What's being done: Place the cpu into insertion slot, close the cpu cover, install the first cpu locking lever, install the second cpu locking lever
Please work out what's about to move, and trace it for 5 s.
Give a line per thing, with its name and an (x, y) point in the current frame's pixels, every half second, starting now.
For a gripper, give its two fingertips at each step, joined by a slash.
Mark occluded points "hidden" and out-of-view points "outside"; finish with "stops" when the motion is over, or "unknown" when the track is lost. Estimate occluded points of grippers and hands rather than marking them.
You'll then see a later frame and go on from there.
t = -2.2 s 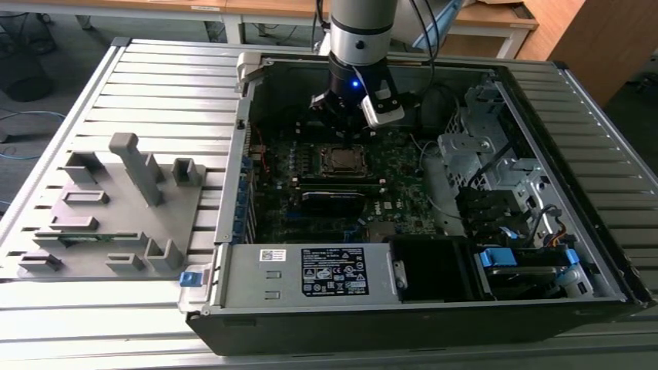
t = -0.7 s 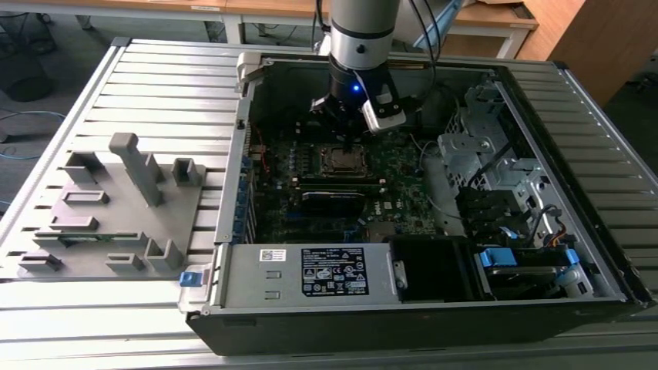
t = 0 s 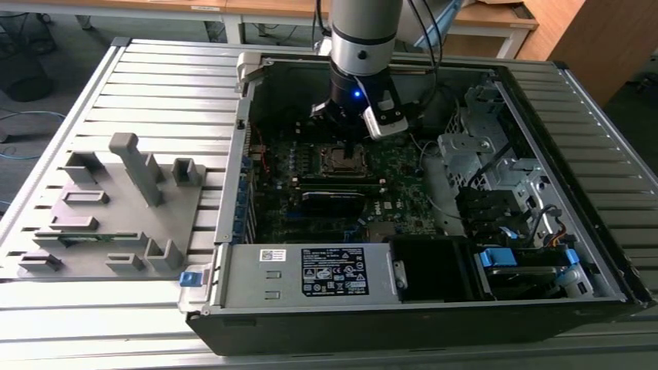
gripper: (352, 154)/(352, 154) (352, 157)/(352, 157) (353, 160)/(353, 160) (353, 162)/(353, 162) (351, 162)/(350, 162) (347, 162)/(347, 162) (345, 163)/(345, 163) stops

